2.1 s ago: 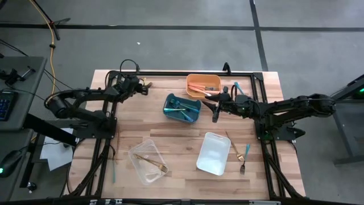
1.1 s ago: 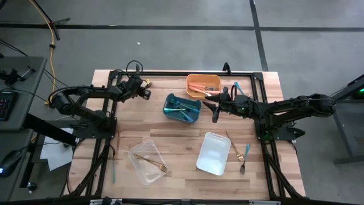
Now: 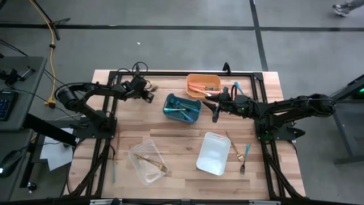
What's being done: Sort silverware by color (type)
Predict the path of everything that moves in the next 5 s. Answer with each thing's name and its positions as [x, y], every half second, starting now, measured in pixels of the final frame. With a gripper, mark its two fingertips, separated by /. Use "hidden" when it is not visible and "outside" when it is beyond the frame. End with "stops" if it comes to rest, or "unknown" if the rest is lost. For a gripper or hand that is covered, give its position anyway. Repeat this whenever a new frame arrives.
teal-handled fork: [146, 95] [147, 95] [147, 95] [147, 95] [147, 95] [147, 95] [148, 96] [148, 96] [147, 90] [153, 92] [158, 95]
robot's left gripper: [144, 94]/[148, 96] [146, 95]/[149, 97] [146, 95]/[149, 97] [146, 95]/[149, 97] [146, 95]/[149, 96] [146, 94]/[149, 97] [149, 97]/[151, 100] [148, 97]/[148, 98] [146, 88]/[146, 88] [157, 90]/[157, 90] [159, 92]/[159, 92]

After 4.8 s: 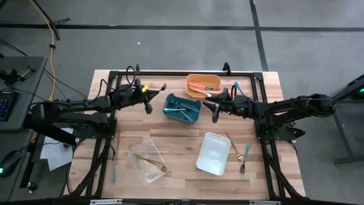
teal-handled fork: [157, 94] [160, 96] [163, 100] [165, 104] [166, 109] [182, 110] [180, 111] [179, 112] [180, 113] [191, 117] [207, 132]
robot's left gripper: [158, 92]/[158, 92] [161, 94]/[161, 94] [163, 98]/[163, 98] [162, 94]/[162, 94] [168, 108]/[168, 108] [179, 108]/[179, 108] [181, 106]/[181, 106] [182, 110]/[182, 110] [182, 110]/[182, 111] [173, 107]/[173, 110] [160, 102]/[161, 105]
robot's right gripper: [203, 102]/[204, 98] [203, 102]/[204, 98] [203, 102]/[204, 98] [203, 103]/[204, 98] [201, 112]/[201, 108] [194, 114]/[195, 110] [181, 116]/[182, 111] [175, 118]/[177, 110] [176, 114]/[176, 114] [185, 116]/[185, 115] [208, 142]/[208, 142]

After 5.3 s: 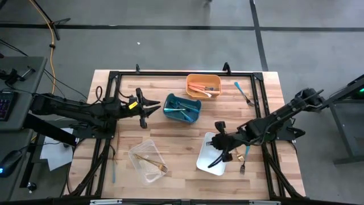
teal-handled fork: [217, 143] [213, 154] stops
gold fork: [234, 146] [234, 146] [234, 146] [234, 146] [234, 146] [234, 146] [234, 146] [234, 146] [235, 146] [235, 140] [213, 125]
robot's right gripper: [211, 143]/[211, 143] [213, 153]/[212, 153] [216, 157]/[215, 155] [218, 148]/[218, 143] [236, 144]/[238, 139] [236, 154]/[239, 150] [236, 153]/[239, 149] [234, 155]/[237, 151] [236, 153]/[237, 152] [246, 139]/[246, 139] [233, 107]/[233, 107]

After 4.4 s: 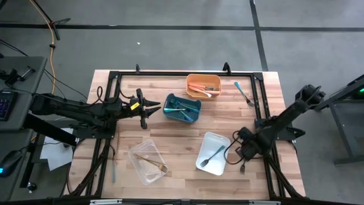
gold fork: [239, 143] [217, 128] [196, 113] [182, 110] [177, 114] [173, 117] [173, 117] [171, 116] [168, 111] [163, 108] [157, 118]
robot's left gripper: [161, 104]/[161, 107] [161, 104]/[161, 107] [161, 104]/[161, 107] [162, 105]/[163, 108] [172, 105]/[173, 111] [172, 109]/[172, 118] [173, 111]/[173, 120] [173, 112]/[173, 114] [171, 111]/[171, 111] [162, 106]/[162, 106] [160, 106]/[160, 106]
robot's right gripper: [245, 144]/[245, 144] [237, 110]/[237, 110] [199, 109]/[199, 109] [182, 112]/[182, 112] [175, 119]/[175, 119] [174, 122]/[174, 122] [174, 121]/[174, 121] [174, 121]/[174, 121] [174, 122]/[175, 119] [179, 119]/[180, 111] [186, 119]/[187, 112]

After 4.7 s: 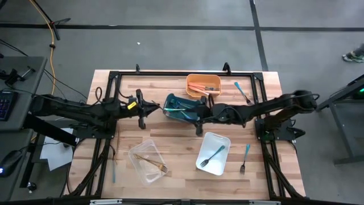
gold fork: [160, 107] [155, 126] [150, 144] [146, 159] [150, 160] stops
robot's left gripper: [160, 106]/[160, 106] [160, 112]/[160, 112] [155, 141]/[155, 141] [151, 157]/[151, 157] [151, 155]/[150, 157] [158, 135]/[157, 142] [168, 121]/[168, 128] [167, 121]/[167, 128] [129, 126]/[133, 131] [120, 137]/[124, 141] [115, 141]/[120, 145]
robot's right gripper: [183, 118]/[185, 111] [190, 122]/[191, 115] [196, 119]/[198, 112] [196, 117]/[199, 110] [197, 117]/[199, 111] [197, 118]/[200, 112] [206, 115]/[208, 109] stops

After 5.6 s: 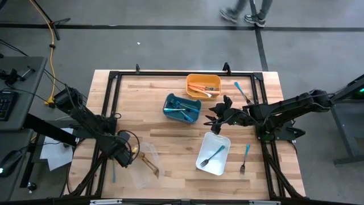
robot's left gripper: [116, 145]/[120, 149] [120, 145]/[125, 148] [115, 147]/[119, 151] [115, 150]/[119, 154] [116, 151]/[118, 153] [116, 152]/[117, 152] [117, 148]/[117, 148] [118, 149]/[118, 150] [116, 151]/[116, 156] stops

